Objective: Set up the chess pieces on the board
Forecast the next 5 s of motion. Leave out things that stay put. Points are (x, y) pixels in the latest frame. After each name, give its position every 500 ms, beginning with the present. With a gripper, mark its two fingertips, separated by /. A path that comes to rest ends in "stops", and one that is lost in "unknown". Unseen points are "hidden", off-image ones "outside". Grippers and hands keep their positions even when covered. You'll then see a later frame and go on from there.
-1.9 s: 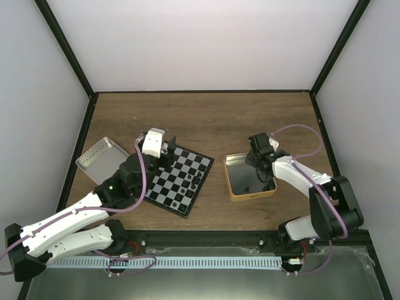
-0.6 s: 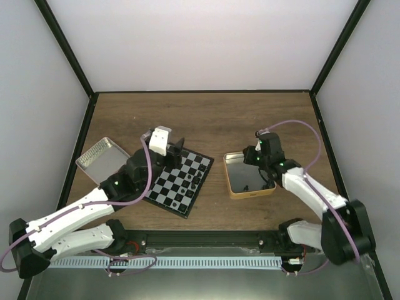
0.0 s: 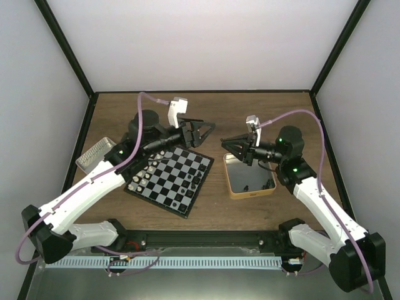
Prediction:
black chess piece: (223, 140) (220, 140) (219, 138) (218, 138) (216, 138) (211, 141) (208, 143) hidden hidden hidden hidden
robot's left gripper: (204, 122)/(215, 126) (217, 135)/(222, 135) (219, 135)/(220, 135) (219, 135)/(220, 135) (218, 135)/(218, 135) (217, 138)/(217, 138) (194, 142)/(195, 142) (193, 154)/(194, 154) (197, 155)/(197, 155) (199, 154)/(200, 155) (196, 154)/(203, 156)
robot's right gripper: (223, 144)/(224, 142) (221, 144)/(221, 141) (219, 142)/(219, 139) (219, 142)/(219, 139) (218, 141)/(218, 139) (216, 143)/(218, 134) (217, 140)/(223, 135) (219, 141)/(227, 139) stops

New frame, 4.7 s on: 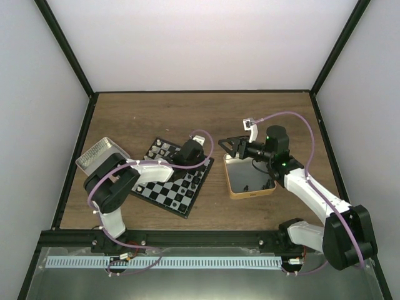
yellow metal tin: (249, 175) (249, 175) (249, 175) (249, 175) (249, 173) (249, 171) (248, 170) (248, 170) (244, 165) (241, 157) (241, 154)
black chess piece: (246, 188) (246, 188) (246, 188) (246, 188) (245, 187) (244, 184) (244, 183) (244, 184) (235, 175) (227, 158) (227, 152)
black chess piece: (265, 187) (265, 187) (265, 187) (265, 187) (265, 185) (263, 183) (262, 182) (262, 182) (250, 181) (233, 171) (227, 164)
black chess piece: (269, 183) (269, 183) (269, 183) (269, 183) (269, 182) (268, 180) (266, 179) (266, 180) (252, 180) (230, 169) (222, 160)
robot's left gripper: (198, 154)/(200, 155) (195, 152)/(203, 155) (180, 133)/(191, 135) (175, 131)/(187, 133) (176, 133)/(188, 136) (176, 134)/(187, 137) stops
robot's right gripper: (220, 142)/(227, 140) (221, 142)/(230, 141) (240, 150)/(254, 153) (244, 147)/(260, 147) (239, 156)/(256, 152) (237, 148)/(255, 142) (232, 150)/(250, 141) (233, 156)/(246, 145) (247, 146)/(253, 144) (258, 147)/(261, 146) (265, 164)/(271, 166)

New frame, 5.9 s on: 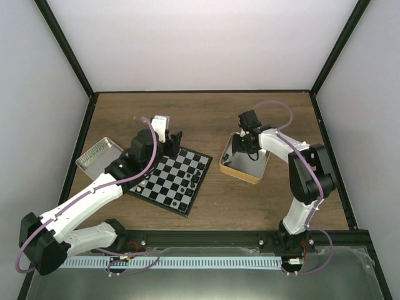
black chess piece: (226, 157) hidden hidden hidden hidden hidden hidden (204, 160) stops
robot's left gripper: (169, 131)/(182, 133) (169, 132)/(182, 134) (166, 131)/(179, 133) (153, 129)/(167, 130) (155, 130)/(168, 130) (156, 130)/(169, 130) (158, 130)/(171, 131) stops
robot's right gripper: (232, 148)/(242, 149) (233, 150)/(235, 150) (230, 142)/(232, 142) (203, 153)/(204, 153) (203, 160)/(205, 160) (202, 158)/(207, 157) (226, 146)/(234, 147) (227, 153)/(233, 155) (226, 154)/(231, 155) (232, 155)/(236, 156) (229, 155)/(236, 157)

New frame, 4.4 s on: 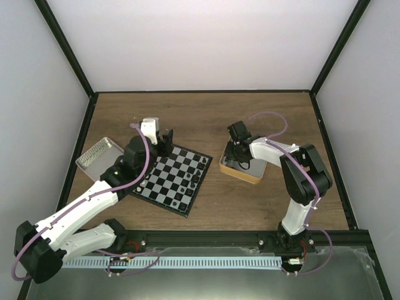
robot's left gripper: (159, 130)/(172, 131) (159, 130)/(173, 131) (159, 130)/(173, 131) (159, 130)/(173, 131) (160, 130)/(173, 131) (160, 130)/(173, 131) (160, 130)/(173, 131) (160, 130)/(173, 131) (167, 132)/(181, 134) (188, 127)/(201, 130) (200, 137)/(206, 135)
robot's right gripper: (230, 155)/(235, 156) (229, 155)/(236, 157) (229, 155)/(236, 156) (232, 154)/(239, 155) (232, 151)/(240, 150) (233, 157)/(240, 156) (236, 154)/(239, 153) (236, 155)/(239, 155) (236, 147)/(239, 147) (211, 146)/(213, 144) (203, 148)/(204, 146)

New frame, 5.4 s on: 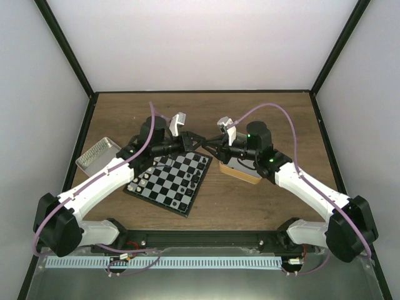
black chess piece: (204, 143) (198, 144) (192, 147) hidden hidden hidden hidden (186, 198) stops
black chess piece: (233, 167) (233, 167) (233, 167) (233, 167) (233, 167) (233, 167) (233, 167) (233, 167) (233, 167) (233, 166) (236, 156)
robot's left gripper: (202, 141)/(206, 140) (202, 141)/(202, 141) (187, 158)/(188, 158) (185, 189)/(186, 189) (186, 195)/(187, 196) (185, 196)/(186, 196) (184, 195)/(188, 196) (179, 182)/(187, 185) (179, 164)/(190, 168) stops
robot's right gripper: (202, 146)/(204, 143) (200, 150)/(209, 141) (210, 149)/(223, 142) (214, 145)/(228, 141) (216, 144)/(231, 141) (216, 144)/(231, 141) (216, 144)/(231, 141) (227, 145)/(243, 145) (242, 141)/(262, 139) (248, 140)/(261, 138) (259, 147)/(265, 147)

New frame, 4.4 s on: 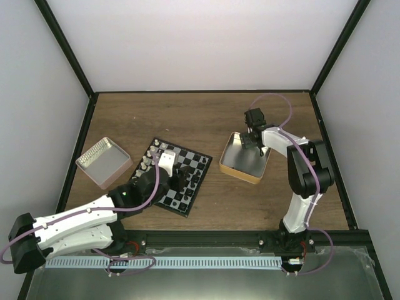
black chess piece: (233, 167) (235, 158) (238, 148) (241, 140) hidden hidden hidden hidden hidden hidden hidden
robot's left gripper: (179, 164)/(190, 167) (181, 162)/(191, 166) (181, 162)/(192, 166) (180, 161)/(192, 166) (180, 160)/(192, 164) (179, 160)/(191, 164) (179, 160)/(191, 164) (179, 159)/(191, 163) (179, 159)/(191, 163) (185, 139)/(197, 139) (201, 139)/(210, 136)
robot's right gripper: (246, 142)/(262, 138) (257, 145)/(263, 145) (265, 159)/(270, 161) (252, 142)/(264, 145) (238, 143)/(249, 144) (235, 148)/(244, 147) (233, 149)/(241, 148) (235, 152)/(243, 152) (239, 153)/(242, 153) (226, 134)/(229, 134) (208, 144)/(210, 143)

